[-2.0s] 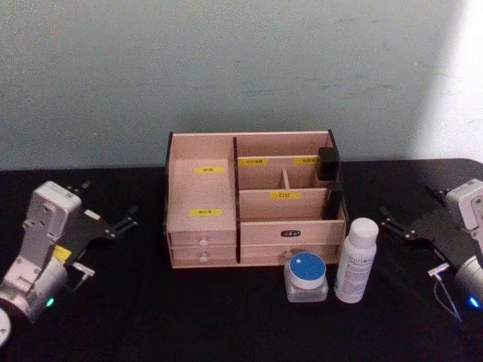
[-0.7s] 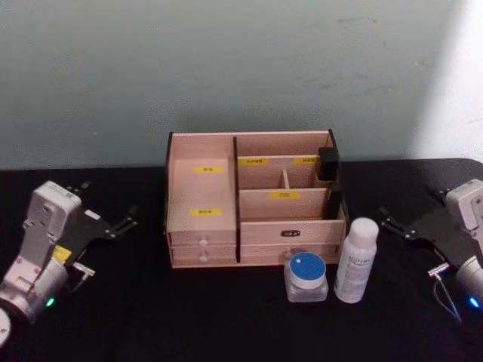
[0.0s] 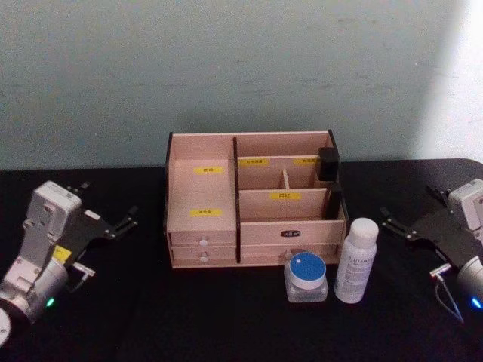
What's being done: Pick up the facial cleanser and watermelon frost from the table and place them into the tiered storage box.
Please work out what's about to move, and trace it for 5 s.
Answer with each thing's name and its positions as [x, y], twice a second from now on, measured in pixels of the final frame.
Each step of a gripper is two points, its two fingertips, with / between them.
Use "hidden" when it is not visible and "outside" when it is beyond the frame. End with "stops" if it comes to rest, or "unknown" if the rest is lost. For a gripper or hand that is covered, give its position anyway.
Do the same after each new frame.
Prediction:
white cylindrical bottle: [357, 261] [357, 261] [357, 261] [357, 261] [357, 261] [357, 261] [357, 261] [357, 261] [358, 261] [367, 254] [358, 209]
robot's right gripper: [386, 208]/[429, 184] [395, 236]/[436, 210] [392, 270]/[429, 239] [370, 284]/[402, 249] [351, 275]/[383, 243] [344, 263]/[376, 233] [342, 262]/[375, 232] [346, 257]/[370, 235] [348, 255]/[368, 237] [359, 247]/[379, 228] [350, 202]/[371, 184]

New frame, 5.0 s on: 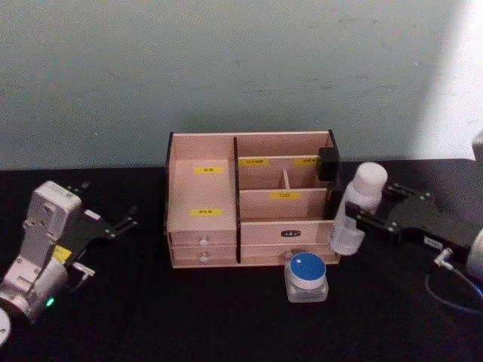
white cylindrical bottle: [358, 209] [329, 172] [308, 161] [287, 150] [273, 143] [272, 144] [270, 154] [269, 163] [268, 167] [263, 167] [262, 168]
robot's right gripper: [350, 202]/[371, 184] [320, 162]/[341, 146] [291, 141]/[312, 126] [271, 136]/[291, 122] [264, 134]/[285, 121] [264, 134]/[285, 121] [262, 147]/[282, 133] [262, 156]/[281, 143] [261, 160]/[281, 147] [260, 162]/[282, 147] [255, 166]/[288, 143]

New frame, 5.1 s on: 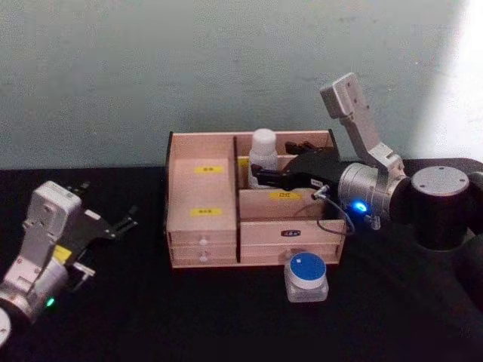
clear jar with blue lid: [306, 278] [306, 278] [306, 278] [306, 278] [306, 278] [306, 278] [306, 278] [306, 278] [306, 278] [306, 276] [302, 267]
robot's right gripper: [255, 166]/[288, 143] [264, 167]/[297, 143] [296, 207]/[326, 177] [311, 264]/[336, 229] [313, 289]/[338, 254] [310, 289]/[335, 256] [298, 285]/[323, 252] [293, 281]/[317, 249] [292, 281]/[316, 249] [295, 276]/[313, 253] [295, 277]/[313, 254]

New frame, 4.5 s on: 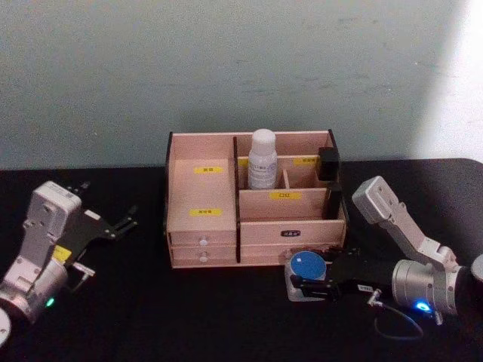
clear jar with blue lid: [306, 276] [302, 267] [297, 258] [287, 243] [262, 219] [236, 194] [215, 176] [209, 179] [210, 179] [207, 184] [207, 185]
robot's right gripper: [295, 276]/[313, 253] [295, 277]/[313, 254] [297, 282]/[313, 256] [278, 238]/[296, 212] [247, 199]/[266, 175] [217, 181]/[238, 159] [200, 173]/[221, 152] [196, 176]/[218, 156] [197, 176]/[218, 156] [193, 180]/[223, 153] [194, 175]/[224, 148]

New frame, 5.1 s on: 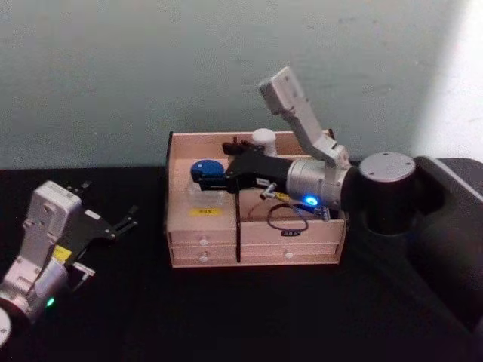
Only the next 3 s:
robot's right gripper: [195, 171]/[225, 144] [233, 171]/[263, 143] [308, 137]/[348, 118] [359, 133]/[405, 123] [363, 164]/[408, 154] [358, 175]/[403, 165] [359, 174]/[403, 164]

